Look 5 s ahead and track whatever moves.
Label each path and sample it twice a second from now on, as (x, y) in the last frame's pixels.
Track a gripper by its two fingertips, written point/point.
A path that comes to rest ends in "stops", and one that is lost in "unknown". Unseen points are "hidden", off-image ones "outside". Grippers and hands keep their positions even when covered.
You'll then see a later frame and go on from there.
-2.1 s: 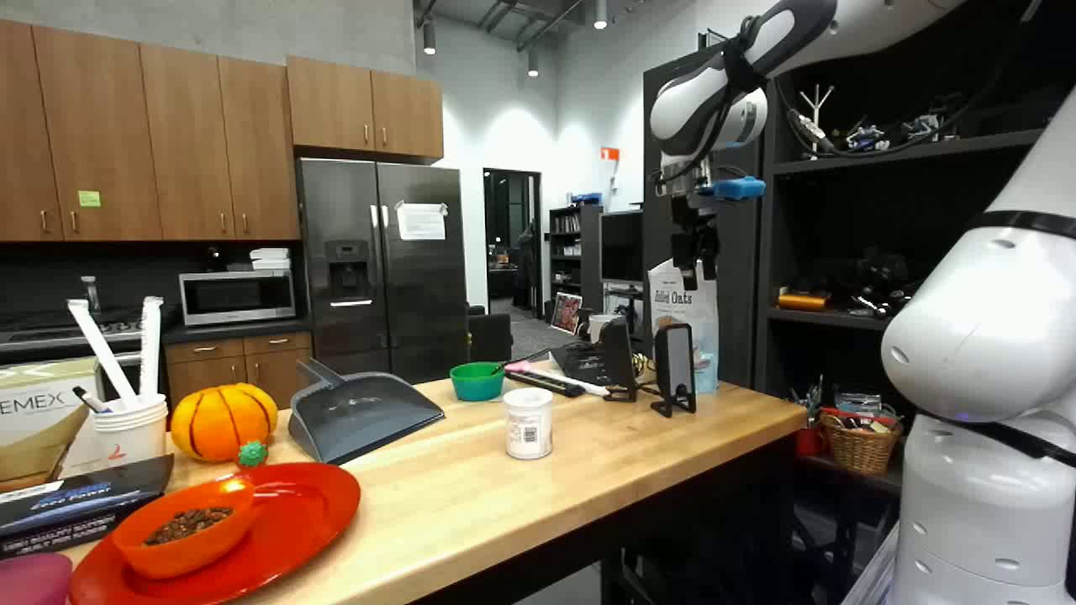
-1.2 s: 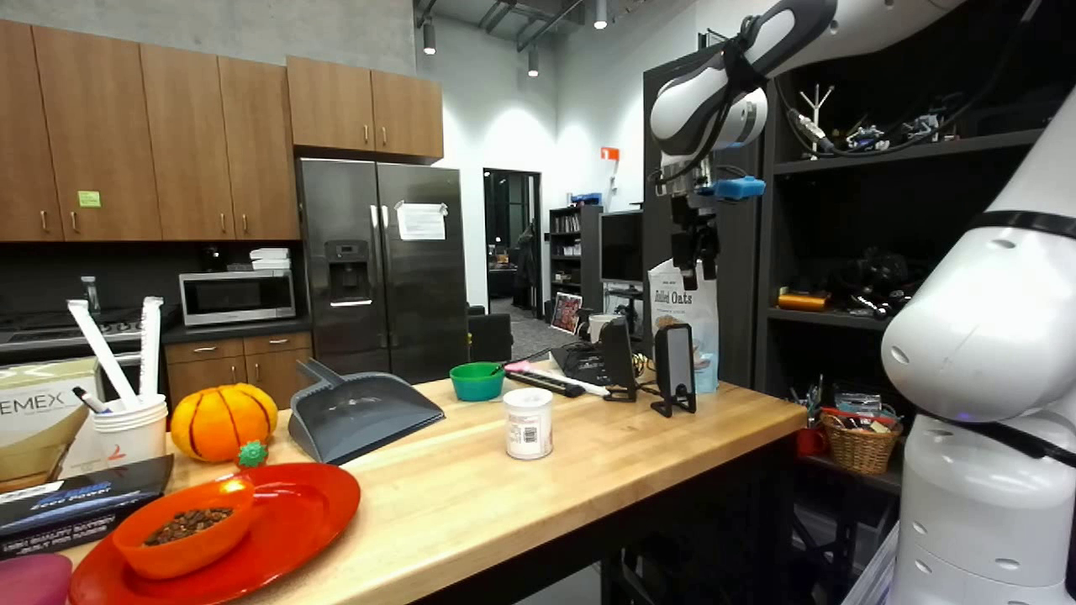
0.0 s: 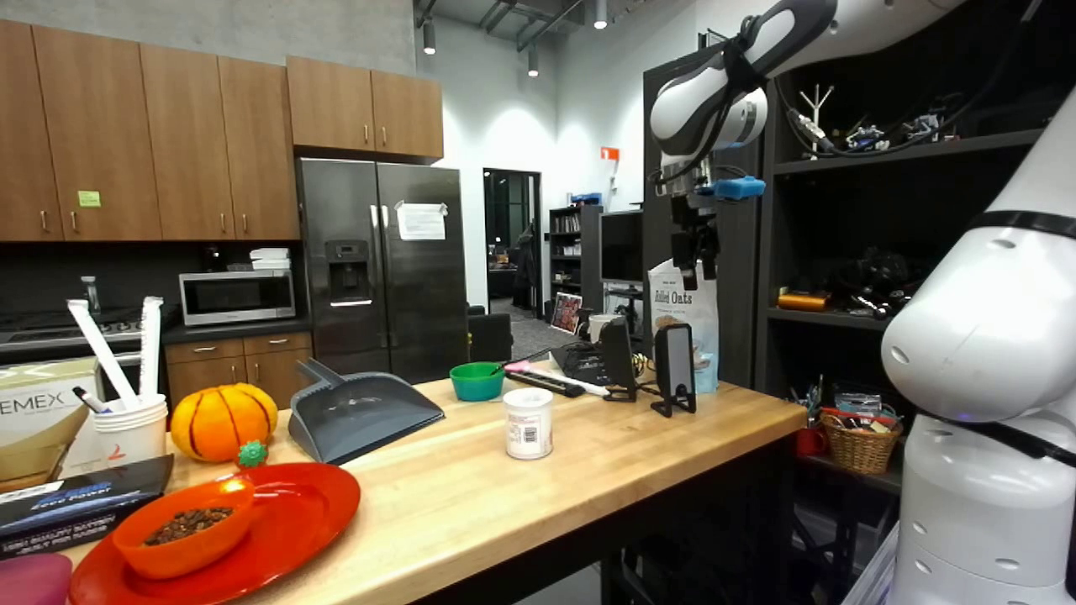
gripper: (709, 280)/(692, 291) (709, 280)/(692, 291) (709, 280)/(692, 291) (709, 281)/(692, 292) (701, 282)/(694, 291) (672, 307)/(675, 315) (617, 367)/(628, 385) (597, 392)/(603, 421) (610, 401)/(601, 433) (603, 416)/(587, 448) (585, 414)/(566, 446)

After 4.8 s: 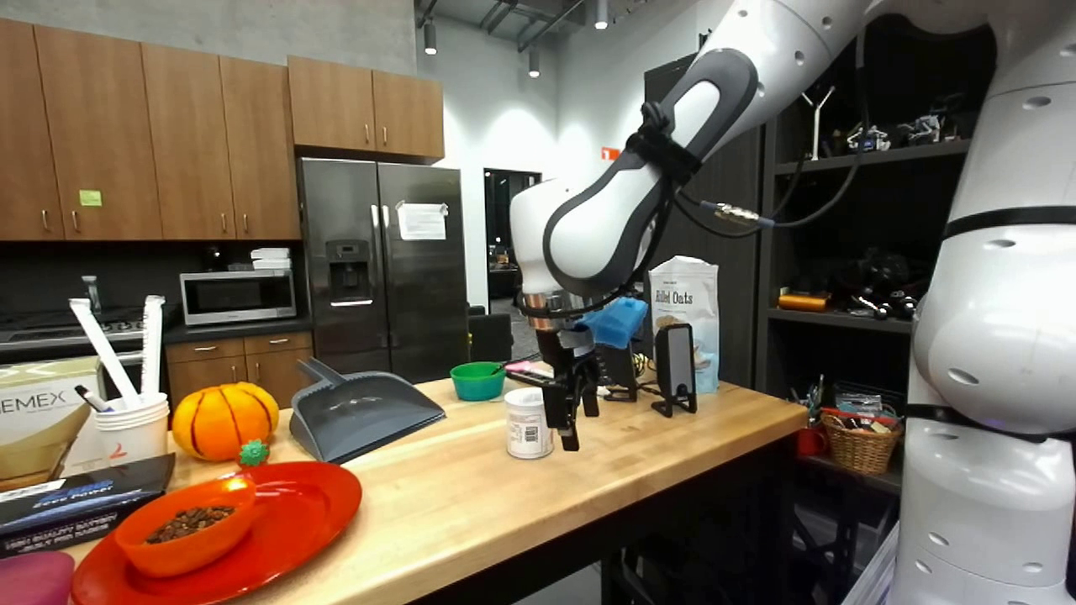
gripper: (591, 418)/(572, 450) (579, 407)/(562, 440) (568, 411)/(548, 442) (545, 407)/(524, 435) (517, 400)/(495, 428) (525, 386)/(509, 420) (585, 382)/(571, 415) (628, 401)/(617, 435) (603, 418)/(593, 452) (558, 416)/(542, 443) (509, 416)/(493, 441)

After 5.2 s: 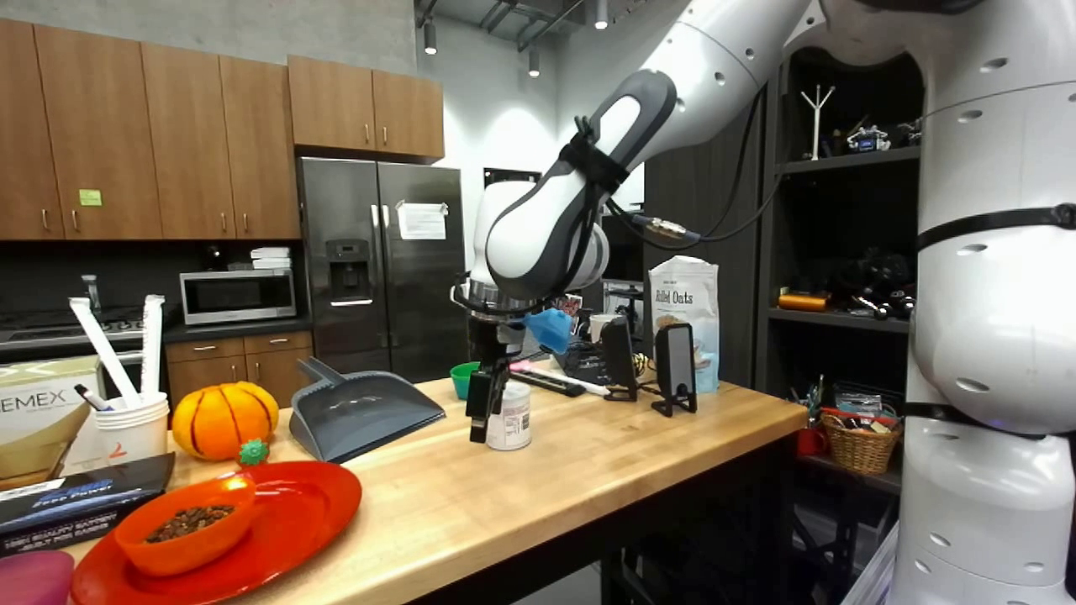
white can with pink label: (508, 417) (508, 417) (508, 417) (508, 417) (505, 417) (474, 416) (460, 414) stops
gripper: (493, 416)/(479, 442) (520, 429)/(515, 454) (570, 396)/(570, 421) (577, 402)/(578, 429) (542, 408)/(542, 438) (492, 408)/(487, 438) (447, 393)/(443, 424) (494, 396)/(499, 422) (555, 398)/(564, 425) (556, 417)/(564, 445) (520, 412)/(524, 441)

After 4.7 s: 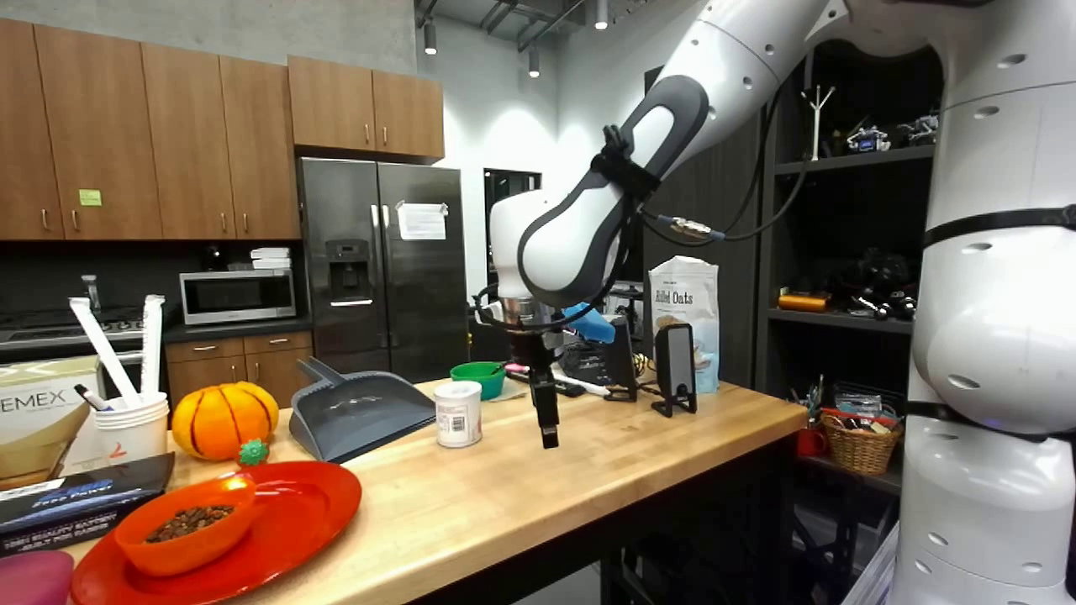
white can with pink label: (459, 413) (459, 413) (459, 413) (459, 413) (459, 413) (454, 413) (429, 413) (403, 413) (409, 416) stops
gripper: (544, 418)/(551, 447) (492, 404)/(495, 433) (446, 399)/(447, 429) (465, 420)/(472, 444) (523, 426)/(534, 453) (511, 420)/(520, 452) (469, 399)/(475, 432) (423, 403)/(423, 435) (430, 390)/(429, 423) (494, 393)/(496, 424) (530, 412)/(535, 443)

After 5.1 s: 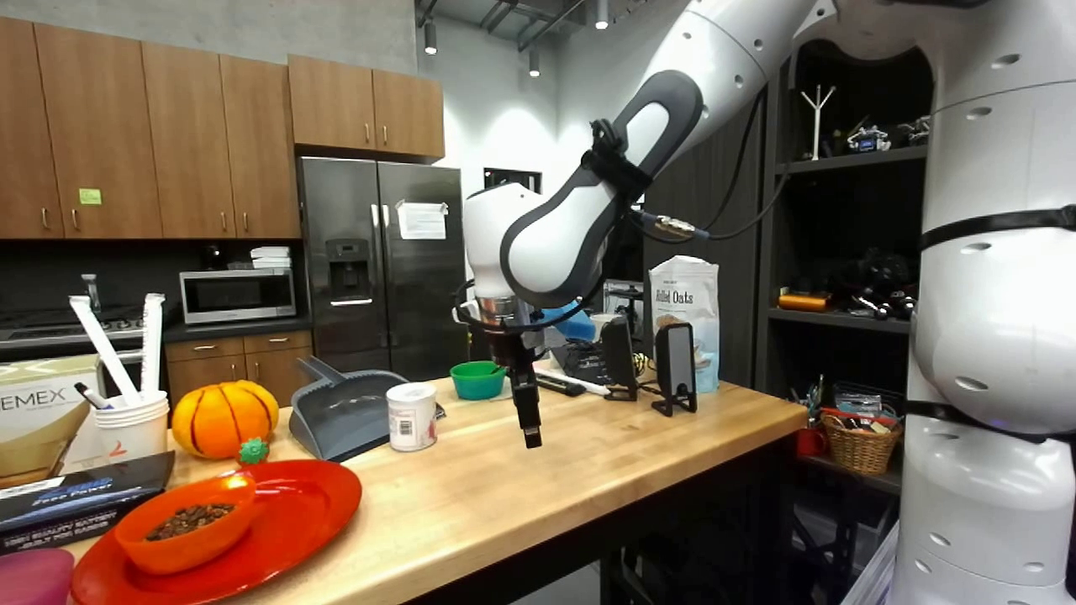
white can with pink label: (412, 417) (412, 417) (405, 419) (394, 422) (383, 425) (380, 429) (380, 429) (380, 429) (380, 429) (380, 429) (369, 427)
gripper: (528, 415)/(534, 447) (500, 420)/(504, 452) (445, 419)/(445, 451) (398, 393)/(396, 426) (371, 355)/(369, 390) (370, 354)/(368, 389) (387, 362)/(382, 395) (424, 360)/(414, 388) (430, 400)/(423, 428) (429, 440)/(423, 467) (412, 459)/(404, 483)

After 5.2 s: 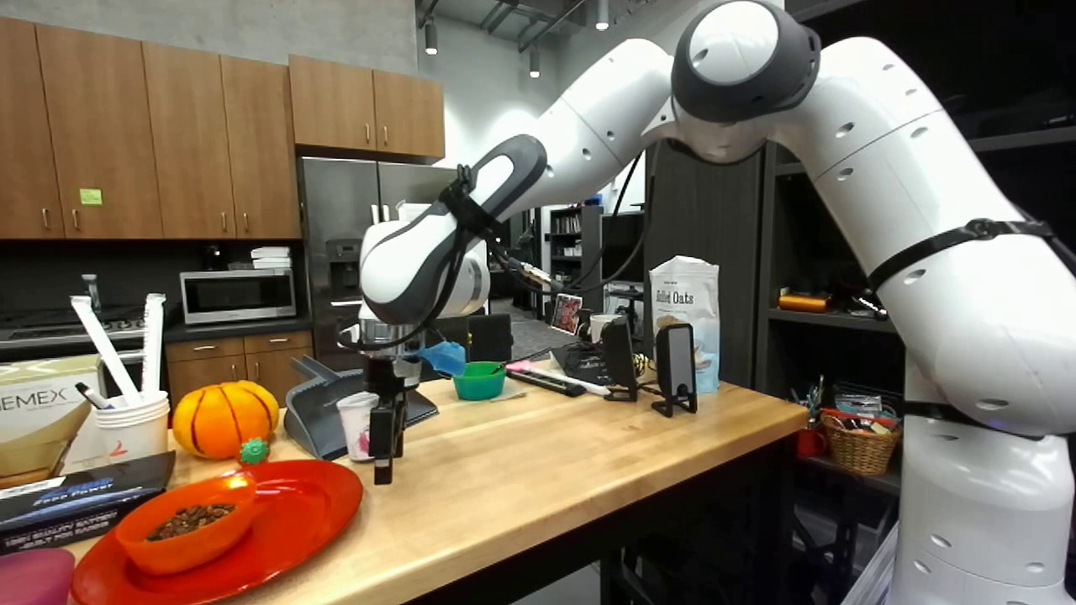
white can with pink label: (365, 427) (318, 424) (300, 426) (285, 431) (272, 430) (279, 433) (297, 435) stops
gripper: (396, 458)/(386, 483) (361, 441)/(349, 469) (348, 430)/(333, 459) (342, 415)/(320, 443) (332, 404)/(301, 429) (341, 384)/(307, 409) (376, 365)/(344, 390) (382, 363)/(353, 386) (374, 368)/(351, 380) (367, 403)/(353, 411) (346, 435)/(333, 446)

